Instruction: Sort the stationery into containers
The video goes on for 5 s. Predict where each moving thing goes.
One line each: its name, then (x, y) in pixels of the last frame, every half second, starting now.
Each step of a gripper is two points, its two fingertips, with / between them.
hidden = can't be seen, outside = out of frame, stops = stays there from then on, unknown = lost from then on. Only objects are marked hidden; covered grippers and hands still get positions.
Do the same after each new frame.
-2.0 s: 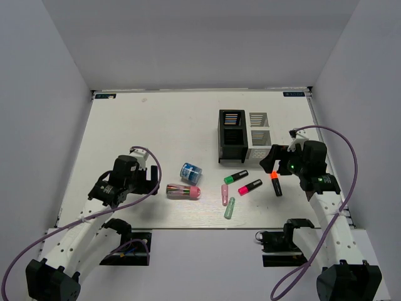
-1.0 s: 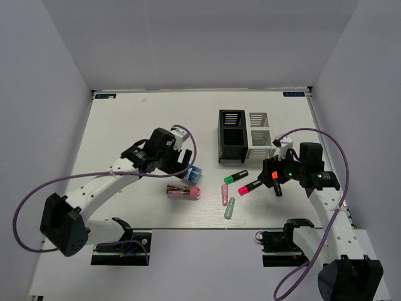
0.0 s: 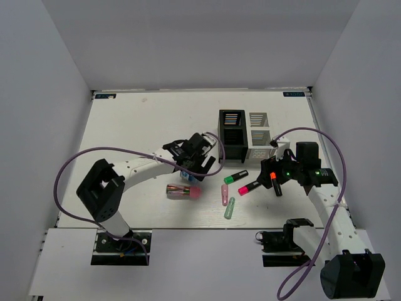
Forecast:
blue labelled jar: (190, 173) (190, 173) (190, 170) (203, 143) (215, 139) (222, 138) (225, 138) (227, 137) (228, 136) (229, 133) (231, 120)
robot's left gripper: (184, 163)/(201, 175) (182, 168)/(197, 178) (183, 167)/(197, 176) (193, 144)/(210, 145) (206, 142)/(221, 134) (213, 142)/(227, 133) (215, 143)/(229, 134) (219, 142)/(232, 133) (219, 141)/(233, 132) (216, 140)/(232, 129) (191, 135)/(209, 125)
robot's right gripper: (257, 179)/(273, 171) (257, 179)/(273, 171) (261, 177)/(270, 172) (246, 179)/(256, 165) (233, 143)/(239, 130) (225, 139)/(230, 127) (224, 142)/(232, 130) (222, 140)/(229, 130) (222, 137)/(227, 129) (223, 135)/(229, 127) (225, 122)/(234, 114)

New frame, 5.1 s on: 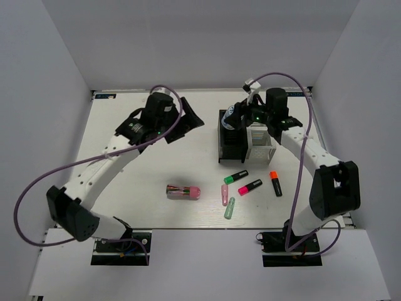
pink-capped clear pen tube: (183, 191) (183, 191) (183, 191) (183, 191) (183, 191) (183, 191) (183, 191) (183, 191) (183, 191) (185, 189) (189, 176)
robot's left gripper: (185, 134)/(203, 123) (160, 160)/(180, 153) (158, 167)/(177, 161) (157, 167)/(177, 161) (161, 177)/(174, 174) (163, 190)/(176, 185) (156, 190)/(177, 184) (165, 194)/(176, 179) (166, 197)/(176, 182) (168, 196)/(175, 184) (176, 170)/(185, 161)
robot's right gripper: (225, 119)/(234, 112) (225, 115)/(236, 108) (227, 115)/(238, 108) (227, 118)/(237, 111) (226, 118)/(239, 109) (240, 138)/(243, 136) (244, 163)/(251, 155) (243, 167)/(250, 159) (245, 166)/(253, 158) (248, 165)/(255, 157) (248, 165)/(259, 155)

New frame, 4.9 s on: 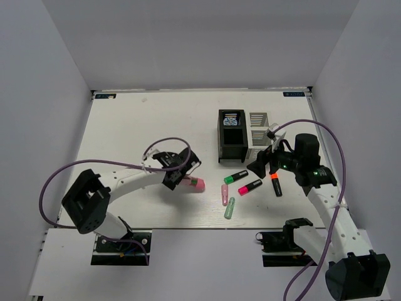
pink-capped clear pen tube: (188, 181) (192, 163) (205, 154) (225, 134) (229, 128) (231, 131) (231, 136) stops
robot's left gripper: (173, 181)/(180, 171) (177, 159)/(188, 152) (193, 139)/(205, 134) (214, 117)/(228, 116) (220, 112)/(233, 112) (222, 116)/(235, 117) (221, 120)/(239, 123) (225, 119)/(225, 119) (162, 173)/(181, 180) (155, 181)/(174, 186) (156, 181)/(175, 186)
robot's right gripper: (247, 165)/(259, 154) (249, 164)/(260, 154) (256, 158)/(256, 158) (257, 158)/(257, 158) (258, 159)/(258, 159) (258, 159)/(259, 159) (257, 161)/(260, 158) (266, 162)/(266, 162) (271, 189)/(283, 183) (272, 183)/(283, 179) (274, 181)/(278, 180)

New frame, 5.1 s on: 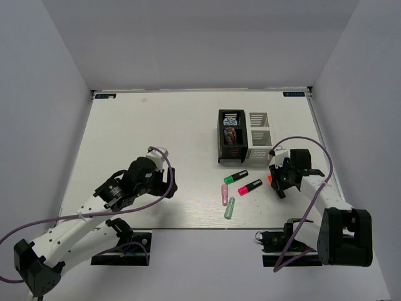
orange-capped black highlighter: (276, 187) (270, 148) (258, 113) (254, 108) (258, 112) (259, 123) stops
robot's left gripper: (159, 182)/(177, 187) (181, 192)/(191, 197) (184, 191)/(193, 196) (186, 191)/(196, 196) (194, 187)/(207, 195) (225, 186)/(226, 187) (245, 181)/(253, 193) (246, 176)/(254, 188) (247, 182)/(254, 191) (246, 184)/(251, 190) (239, 189)/(243, 194)
robot's right gripper: (273, 185)/(277, 183) (264, 151)/(268, 148) (255, 110)/(258, 109) (252, 104)/(255, 102) (254, 108)/(258, 105) (261, 107)/(261, 107) (280, 142)/(280, 142) (282, 153)/(282, 153) (285, 152)/(285, 152) (287, 152)/(288, 152) (288, 152)/(291, 151)

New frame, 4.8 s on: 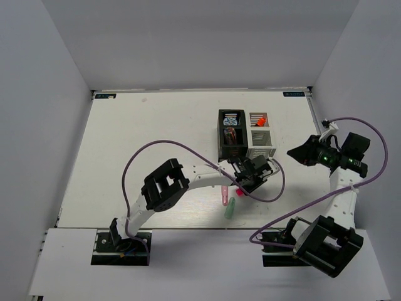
pink-capped black highlighter: (248, 187) (243, 171) (255, 137) (263, 107) (262, 104) (261, 108) (259, 119) stops
robot's left gripper: (244, 187)/(248, 192) (240, 174)/(244, 179) (256, 115)/(262, 119) (261, 108)/(266, 110) (261, 102)/(266, 104) (259, 110)/(264, 112) (256, 109)/(265, 114) (260, 109)/(262, 110) (190, 124)/(210, 132) (143, 182)/(163, 184) (147, 185)/(166, 188)
robot's right gripper: (288, 151)/(289, 151) (286, 154)/(286, 154) (281, 156)/(283, 155) (282, 154)/(285, 150) (281, 155)/(284, 151) (282, 155)/(285, 151) (282, 156)/(286, 150) (288, 144)/(289, 142) (269, 115)/(283, 103) (241, 167)/(240, 163) (243, 185)/(238, 178)

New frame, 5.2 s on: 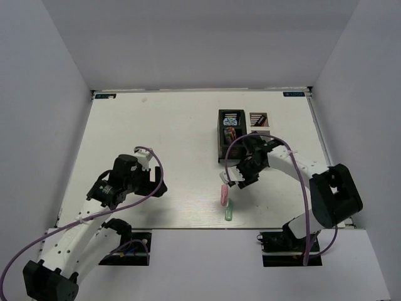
robot's right gripper: (241, 184)/(236, 176) (240, 181)/(235, 171) (242, 181)/(236, 173) (247, 188)/(242, 181) (244, 187)/(242, 180) (243, 188)/(243, 183) (243, 177)/(243, 173) (259, 133)/(259, 127) (267, 102)/(266, 96) (273, 110)/(271, 105) (271, 117)/(269, 112)

